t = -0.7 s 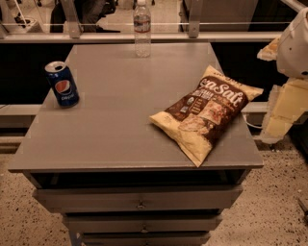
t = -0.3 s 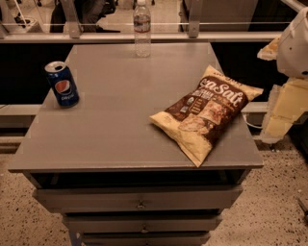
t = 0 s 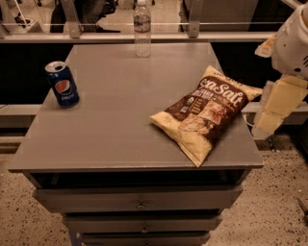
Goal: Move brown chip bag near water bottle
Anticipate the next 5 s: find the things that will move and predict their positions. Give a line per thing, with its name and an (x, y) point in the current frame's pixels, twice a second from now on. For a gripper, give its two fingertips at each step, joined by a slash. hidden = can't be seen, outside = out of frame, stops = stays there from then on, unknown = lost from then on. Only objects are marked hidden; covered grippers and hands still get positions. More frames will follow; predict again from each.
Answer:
brown chip bag: (205, 112) (205, 112) (205, 112) (205, 112) (205, 112) (205, 112) (204, 112) (202, 109) (203, 93) (205, 80) (197, 73)
robot gripper with yellow fingers: (258, 136)/(257, 52) (237, 127)/(247, 52) (221, 126)/(239, 58) (207, 127)/(228, 66) (200, 124)/(222, 72) (196, 119)/(218, 77) (197, 110)/(212, 85) (201, 96)/(206, 87) (205, 75)/(209, 69) (209, 62)/(212, 55) (202, 55)/(205, 49)

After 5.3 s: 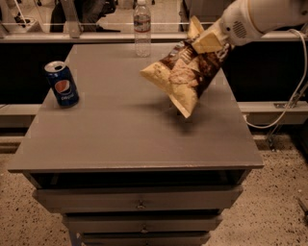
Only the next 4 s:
brown chip bag: (190, 65) (174, 53) (165, 49) (164, 49) (164, 52) (164, 53) stops
robot gripper with yellow fingers: (194, 49)/(198, 42) (180, 38)/(183, 33) (171, 34)/(174, 29) (169, 36)/(172, 30) (167, 39)/(170, 33) (165, 42)/(170, 35) (159, 47)/(172, 33) (157, 50)/(175, 30) (162, 47)/(180, 26)

